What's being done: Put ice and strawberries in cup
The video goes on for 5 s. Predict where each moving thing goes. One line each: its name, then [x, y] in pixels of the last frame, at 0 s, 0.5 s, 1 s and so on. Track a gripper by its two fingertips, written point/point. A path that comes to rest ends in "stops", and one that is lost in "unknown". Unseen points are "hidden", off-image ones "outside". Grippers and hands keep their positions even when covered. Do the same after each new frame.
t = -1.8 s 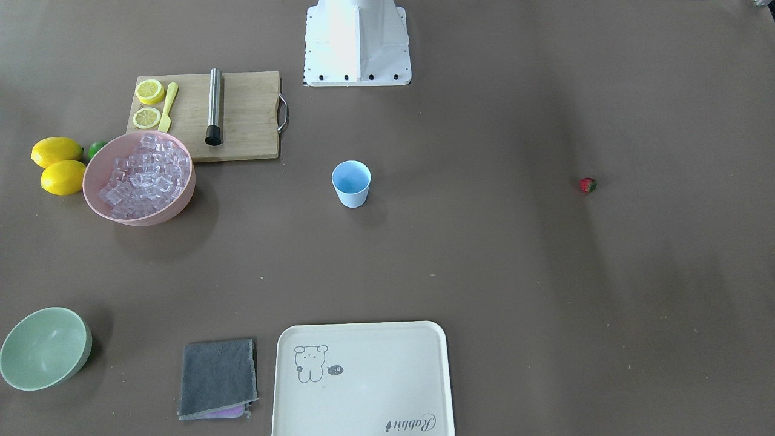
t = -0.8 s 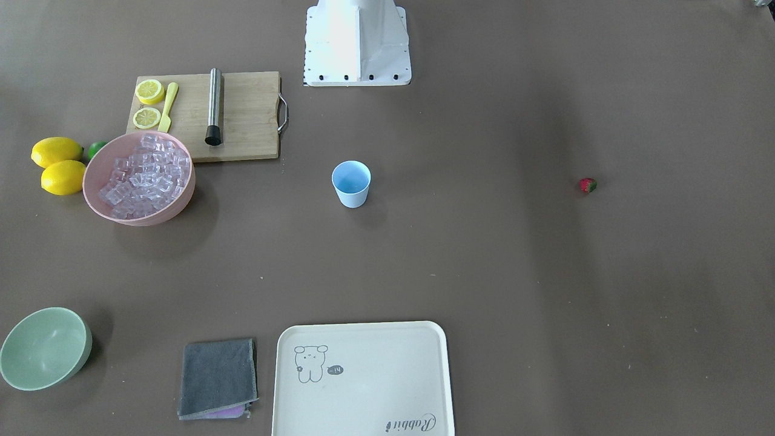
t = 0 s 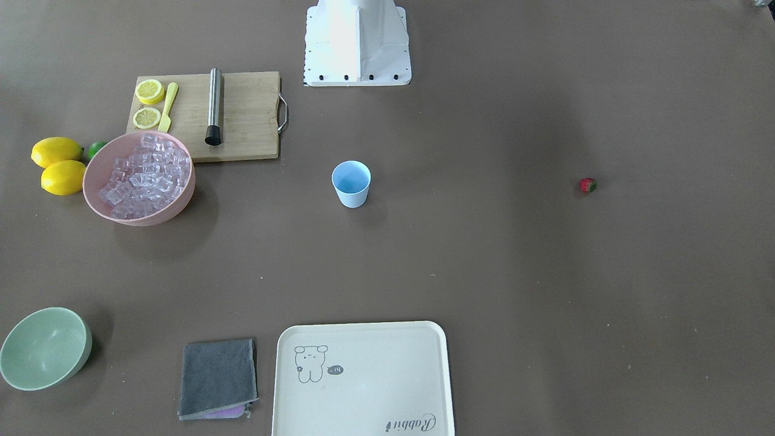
clear ice cube: [155, 185] [155, 185] [155, 185] [155, 185] [155, 185] [155, 185] [155, 185] [155, 185] [154, 185] [151, 186] [187, 184]
robot's left gripper: outside outside outside/[765, 174] outside/[741, 175] outside/[732, 174] outside/[731, 174] stops
robot's right gripper: outside outside [16, 181]/outside [104, 179]/[56, 177] [158, 184]/[116, 181] [172, 186]/[134, 183] [175, 185]/[140, 182] [173, 185]/[145, 183] [165, 185]/[146, 184] [157, 185]/[144, 184] [171, 182]/[158, 180]

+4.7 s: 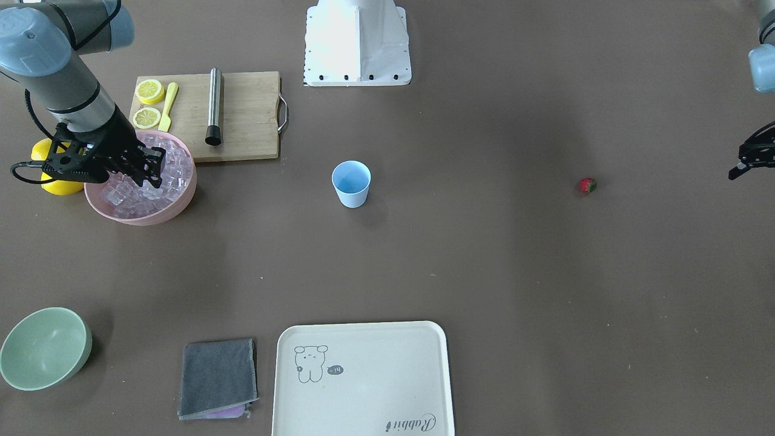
clear ice cube: [150, 187] [215, 182] [280, 177] [321, 177] [351, 178] [352, 182] stops
robot's left gripper: [773, 198]/[728, 175] [769, 198]/[724, 175] [767, 198]/[723, 175] [758, 196]/[717, 172] [756, 196]/[715, 172] [754, 196]/[714, 172] [753, 197]/[713, 172] [748, 198]/[708, 172] stops
robot's right gripper: [159, 185]/[147, 184] [197, 177]/[183, 175] [282, 171]/[267, 171] [344, 172]/[330, 173] [358, 173]/[344, 174] [363, 165]/[324, 168] [287, 180]/[240, 181] [211, 179]/[162, 185] [169, 181]/[121, 188] [164, 187]/[121, 193] [172, 185]/[134, 189]

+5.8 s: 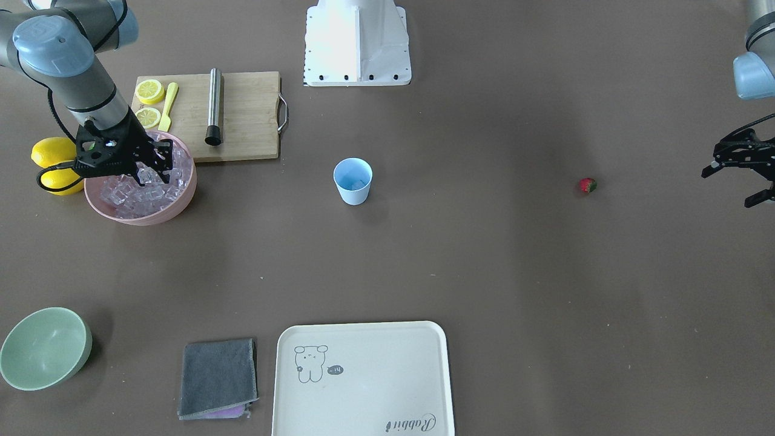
clear ice cube: [150, 177] [186, 170] [221, 163] [263, 162] [312, 165] [349, 170] [353, 178] stops
robot's left gripper: [741, 200]/[701, 173] [737, 200]/[698, 173] [732, 201]/[694, 174] [731, 201]/[693, 174] [731, 200]/[693, 173] [731, 200]/[692, 173] [730, 200]/[692, 173] [729, 201]/[691, 173] [728, 201]/[689, 177] [719, 208]/[677, 187] [687, 207]/[641, 189]
robot's right gripper: [167, 181]/[147, 184] [168, 180]/[147, 182] [215, 175]/[193, 176] [294, 166]/[272, 166] [348, 176]/[327, 175] [359, 174]/[339, 173] [363, 171]/[333, 169] [350, 157]/[304, 153] [235, 164]/[181, 163] [69, 186]/[6, 194] outside

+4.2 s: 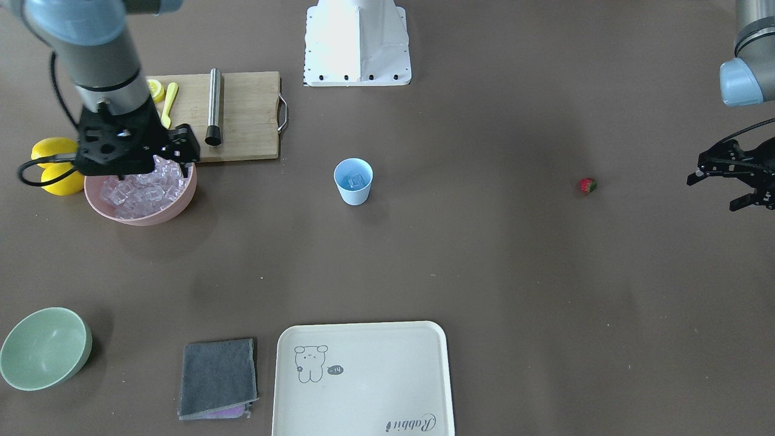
red strawberry: [587, 185] [587, 185] [587, 185] [587, 185] [587, 185] [587, 185] [587, 185] [587, 185] [587, 185] [587, 185] [556, 184]
robot's left gripper: [726, 203]/[686, 180] [712, 210]/[668, 190] [677, 207]/[630, 189] [664, 216]/[618, 196] [665, 215]/[621, 194] [643, 198]/[604, 181] [614, 194]/[578, 180] [611, 194]/[577, 181] [608, 194]/[574, 181] [602, 194]/[572, 182] [591, 191]/[573, 184]
robot's right gripper: [183, 174]/[126, 176] [15, 185]/outside outside outside stops

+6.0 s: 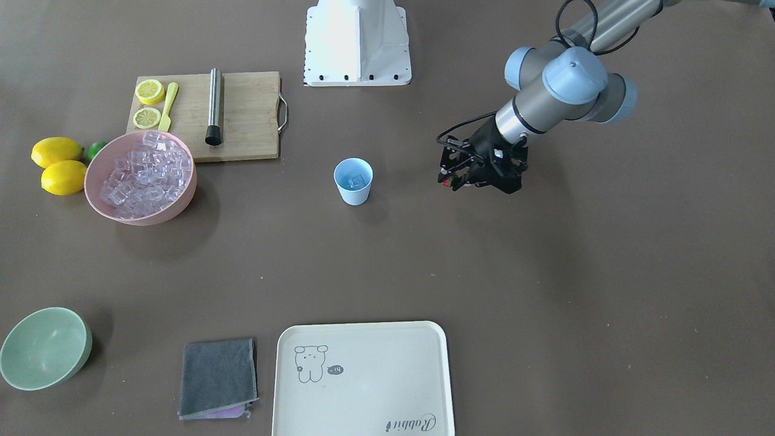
red strawberry: [449, 180] [417, 179] [385, 177] [358, 178] [352, 188] stops
robot's left gripper: [455, 187]/[443, 180] [389, 169]/[376, 162] [363, 163]/[350, 156] [375, 174]/[347, 159] [392, 177]/[354, 159] [489, 207]/[452, 192] [666, 221]/[624, 204] outside/[751, 180] outside outside outside

